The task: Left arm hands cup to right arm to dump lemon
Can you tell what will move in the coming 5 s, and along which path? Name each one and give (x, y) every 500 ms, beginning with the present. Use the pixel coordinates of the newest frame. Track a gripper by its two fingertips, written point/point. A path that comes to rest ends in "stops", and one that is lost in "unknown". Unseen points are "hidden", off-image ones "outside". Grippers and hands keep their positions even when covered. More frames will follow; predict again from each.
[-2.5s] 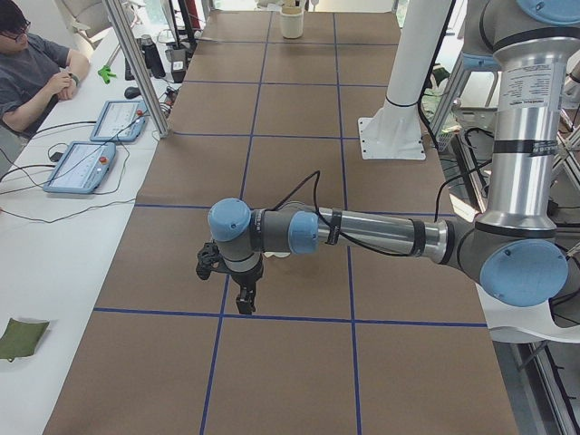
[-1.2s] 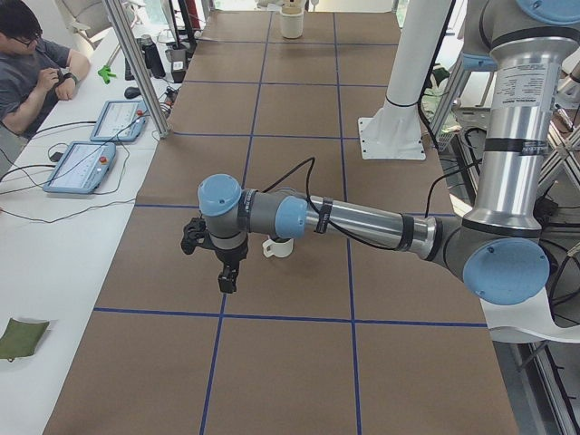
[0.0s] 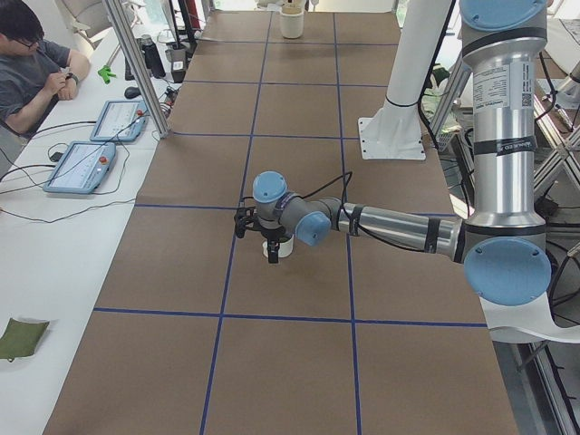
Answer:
white cup with handle: (280, 245) (281, 244) (281, 243) (282, 243) (262, 206) (242, 168) (229, 144) (218, 124) (216, 112) (222, 105) (227, 97)
robot's left gripper: (274, 260)/(275, 235) (283, 258)/(284, 234) (285, 257)/(286, 239) (285, 248)/(285, 247) (266, 223)/(266, 222) (245, 173)/(245, 172) (241, 137)/(240, 137) (225, 123)/(225, 122) (219, 107)/(218, 107) (221, 101)/(221, 100) (233, 98)/(232, 98)
robot's right gripper: (292, 4)/outside (291, 4)/outside (291, 3)/outside (291, 4)/outside (288, 2)/outside (276, 9)/(271, 4) (256, 27)/(251, 21) (253, 56)/(249, 47) (264, 79)/(259, 68) (271, 96)/(267, 82) (269, 100)/(267, 86)

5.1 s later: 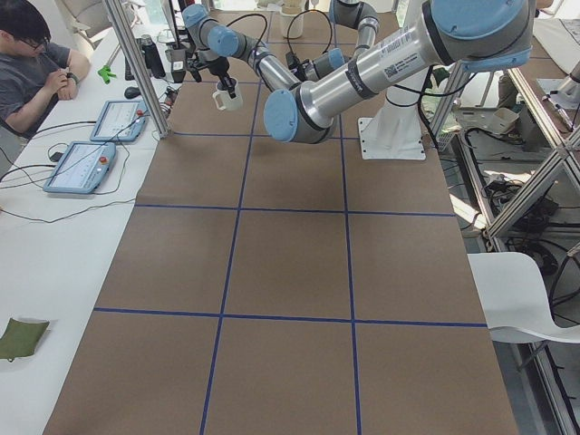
white cup with handle: (228, 96) (233, 95) (237, 93) (241, 93) (246, 95) (251, 97) (253, 98) (255, 96) (258, 94) (260, 93) (263, 92)
robot's left gripper: (235, 97)/(235, 97) (243, 95)/(242, 95) (244, 95)/(244, 94) (247, 94)/(246, 93) (254, 92)/(253, 92) (256, 98)/(256, 98) (258, 99)/(258, 98) (260, 96)/(259, 96) (264, 95)/(263, 95) (267, 95)/(267, 94) (271, 93)/(271, 92)

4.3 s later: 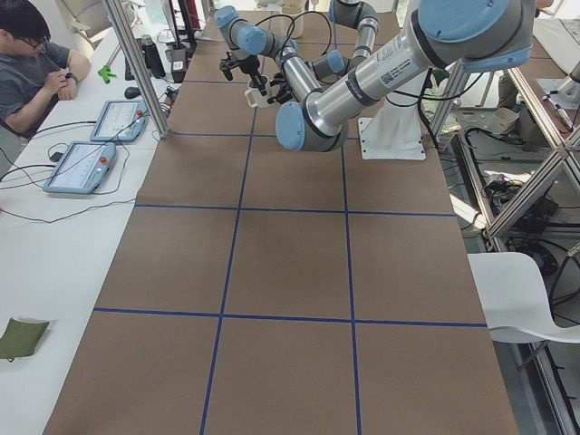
white cup with handle: (259, 93) (262, 92) (264, 92) (264, 92) (263, 85) (260, 71) (271, 44) (281, 24) (287, 13) (288, 10) (289, 6)
robot's left gripper: (265, 95)/(265, 95) (269, 94)/(269, 93) (271, 93)/(271, 93) (273, 90)/(271, 86) (265, 88)/(259, 75) (247, 91)/(241, 77) (245, 90)/(240, 76) (247, 90)/(242, 75) stops
robot's right gripper: (269, 101)/(267, 87) (269, 101)/(267, 87) (268, 101)/(267, 87) (268, 101)/(266, 88) (266, 99)/(264, 86) (263, 81)/(261, 70) (267, 58)/(264, 50) (286, 32)/(282, 25) (297, 16)/(293, 11) (299, 11)/(297, 10) (297, 6)/(297, 10)

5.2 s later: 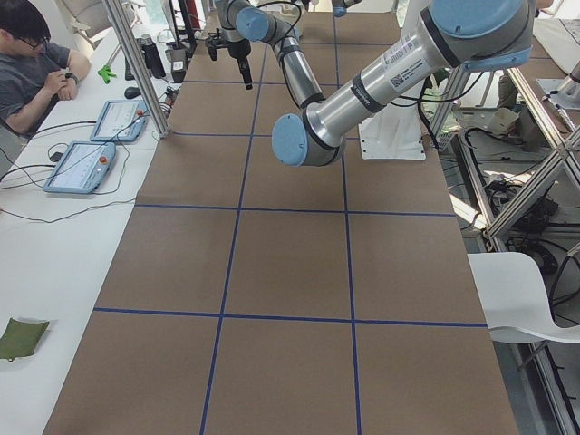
robot's right gripper: (293, 3)/(296, 10) outside/(292, 9) outside/(291, 6) outside/(289, 1) outside outside outside outside outside outside outside

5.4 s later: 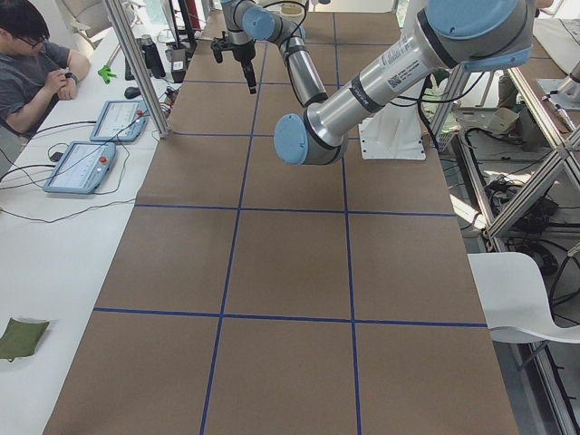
robot's right gripper: outside outside outside outside (279, 2)/(275, 1) (262, 13)/(257, 6) (253, 39)/(246, 27) (249, 62)/(241, 49) (250, 80)/(243, 66) (255, 89)/(250, 74) (259, 92)/(255, 76)

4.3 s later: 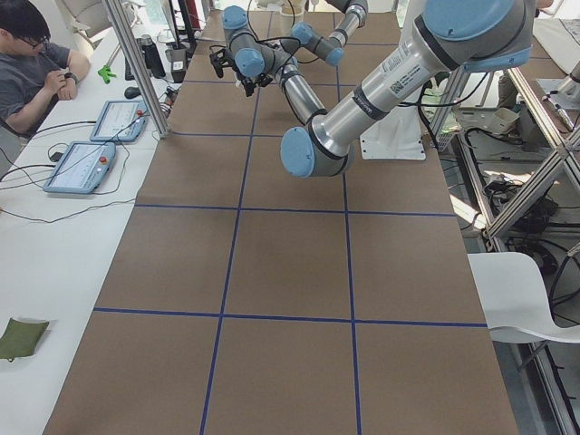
white cup with handle: (246, 77) (250, 80) (253, 84) (255, 85) (255, 85) (255, 85) (255, 85) (243, 89) (225, 96) (214, 108) (230, 144)
robot's left gripper: (249, 96)/(241, 78) (248, 93)/(240, 75) (251, 91)/(243, 74) (256, 91)/(249, 74) (260, 90)/(254, 76) (262, 89)/(258, 80) (261, 88)/(259, 84) (258, 86)/(258, 86) (240, 88)/(239, 87) (211, 106)/(210, 105) (207, 136)/(207, 135)
robot's right gripper: (253, 87)/(247, 72) (257, 90)/(252, 75) (260, 93)/(256, 77) (260, 93)/(256, 77) (260, 93)/(256, 77) (260, 93)/(256, 77) (260, 93)/(256, 77) (262, 94)/(257, 77) (262, 94)/(257, 76) (256, 86)/(251, 70) (244, 60)/(239, 49)

